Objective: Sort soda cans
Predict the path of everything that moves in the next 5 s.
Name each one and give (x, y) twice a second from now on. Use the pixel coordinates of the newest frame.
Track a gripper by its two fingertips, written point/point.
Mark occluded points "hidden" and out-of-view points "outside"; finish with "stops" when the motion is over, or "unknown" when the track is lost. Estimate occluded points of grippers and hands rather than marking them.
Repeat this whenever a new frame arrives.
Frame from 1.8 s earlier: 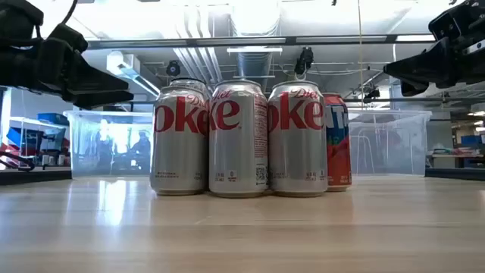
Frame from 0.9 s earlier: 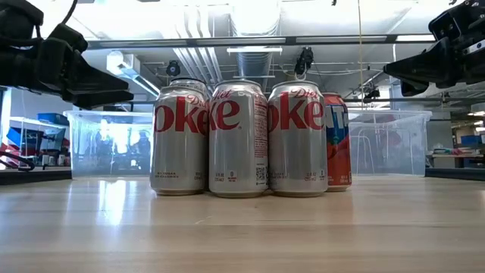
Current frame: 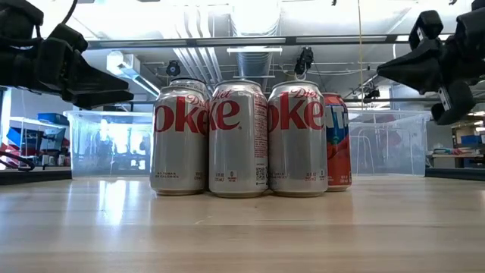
clear plastic bin: (373, 143) (373, 143) (373, 143) (373, 143) (373, 143) (373, 143) (373, 143) (325, 126) (280, 112) (266, 111) hidden
left gripper: (134, 96)/(129, 86) (134, 96)/(129, 86) (134, 93)/(129, 83) (134, 74)/(129, 60) (132, 48)/(126, 22) (133, 55)/(129, 29) (133, 55)/(128, 27) (135, 60)/(128, 29) (137, 66)/(129, 33) (137, 69)/(132, 37) (134, 71)/(133, 43)
right gripper: (377, 69)/(378, 74) (372, 38)/(373, 43) (360, 20)/(362, 25) (326, 58)/(335, 64) (305, 105)/(322, 110) (306, 116)/(319, 118) (311, 121)/(315, 122) (295, 103)/(298, 103) (274, 86)/(278, 87) (262, 95)/(265, 96) (256, 107)/(261, 108)

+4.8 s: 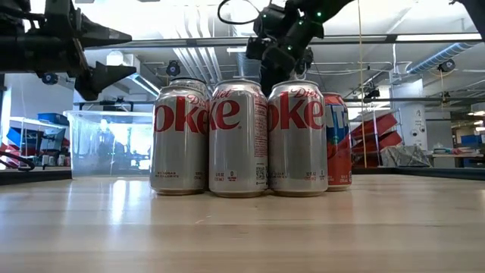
clear plastic bin: (121, 144) (121, 144) (121, 144) (121, 144) (121, 144) (123, 143) (129, 139) (138, 136) (154, 139) (159, 142) (159, 142)
left gripper: (137, 70)/(133, 39) (130, 73)/(134, 48) (121, 71)/(133, 55) (114, 74)/(125, 67) (114, 107)/(120, 102) (119, 131)/(122, 128) (146, 120)/(149, 118) (172, 112)/(175, 110) (188, 117)/(191, 115) (190, 117)/(197, 113) (179, 106)/(201, 97)
right gripper: (260, 114)/(264, 115) (249, 97)/(256, 97) (241, 72)/(247, 72) (240, 46)/(244, 47) (244, 46)/(248, 47) (250, 48)/(253, 49) (259, 59)/(266, 57) (270, 69)/(280, 66) (282, 70)/(296, 70) (284, 55)/(290, 54) (287, 56)/(292, 56)

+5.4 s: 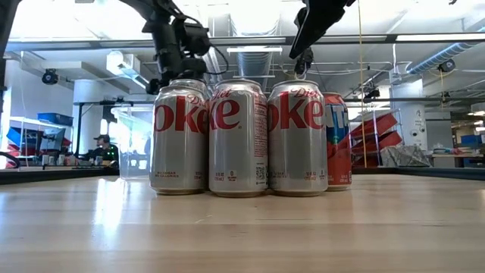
clear plastic bin: hidden hidden hidden hidden hidden hidden hidden hidden (426, 86) (415, 91) (385, 120)
red and blue soda can: (327, 142) (327, 142) (327, 142) (327, 142) (327, 142) (327, 142) (327, 142) (327, 142) (323, 142) (314, 142) (314, 142)
left gripper: (170, 111)/(193, 105) (183, 115)/(192, 112) (178, 101)/(189, 98) (174, 86)/(186, 83) (203, 24)/(204, 11) outside outside outside outside outside outside
right gripper: (290, 58)/(294, 58) (296, 61)/(302, 61) (321, 53)/(330, 60) (345, 44)/(358, 58) (380, 11)/(405, 36) outside outside outside (409, 20)/(417, 22) (365, 55)/(371, 55) (331, 93)/(336, 93)

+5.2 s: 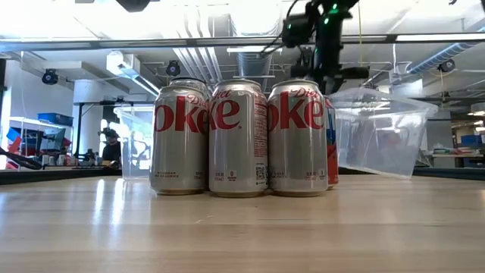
clear plastic bin: (373, 132) (363, 138) (358, 140) (352, 140) stops
left gripper: outside outside outside outside outside (189, 8)/(187, 2) (186, 12)/(186, 1) (185, 17)/(186, 3) stops
right gripper: (318, 108)/(322, 108) (311, 120)/(315, 120) (304, 122)/(309, 123) (292, 120)/(305, 124) (297, 79)/(315, 83) (294, 59)/(313, 69) (279, 74)/(303, 86) (277, 94)/(304, 102) (284, 103)/(306, 109) (290, 103)/(307, 109) (294, 91)/(313, 96)

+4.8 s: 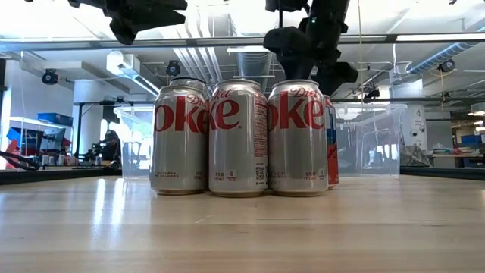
silver Diet Coke can: hidden (307, 93) (293, 30) (327, 57) hidden hidden hidden hidden hidden hidden hidden
left gripper: (186, 20)/(187, 5) (184, 21)/(186, 7) (184, 24)/(186, 9) (185, 24)/(187, 9) (184, 26)/(186, 12) (184, 28)/(186, 14) (183, 30)/(185, 16) (183, 31)/(185, 18) (185, 29)/(186, 15) (185, 29)/(186, 16) (183, 32)/(186, 19)
right gripper: (293, 103)/(309, 109) (296, 73)/(319, 77) outside (318, 39)/(338, 36) (316, 72)/(336, 72) (315, 104)/(335, 108) (313, 126)/(333, 133) (306, 100)/(330, 108) (294, 66)/(313, 71) (289, 77)/(300, 79) (279, 100)/(292, 102)

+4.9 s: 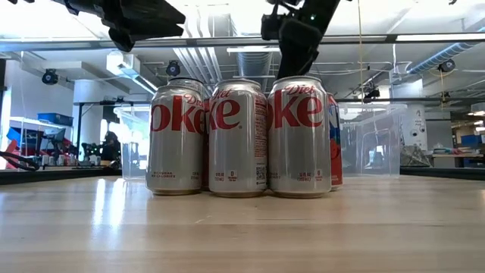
silver Diet Coke can: hidden hidden hidden hidden hidden (310, 83) (336, 75) (354, 88) (354, 121) (351, 136) (350, 141)
right gripper: (278, 98)/(292, 100) (280, 108)/(292, 108) (289, 112)/(292, 110) (287, 120)/(290, 118) (287, 115)/(294, 112) (307, 68)/(322, 66) (330, 61)/(349, 57) (344, 73)/(366, 69) (342, 108)/(364, 104) (337, 123)/(361, 121) (333, 128)/(365, 129)

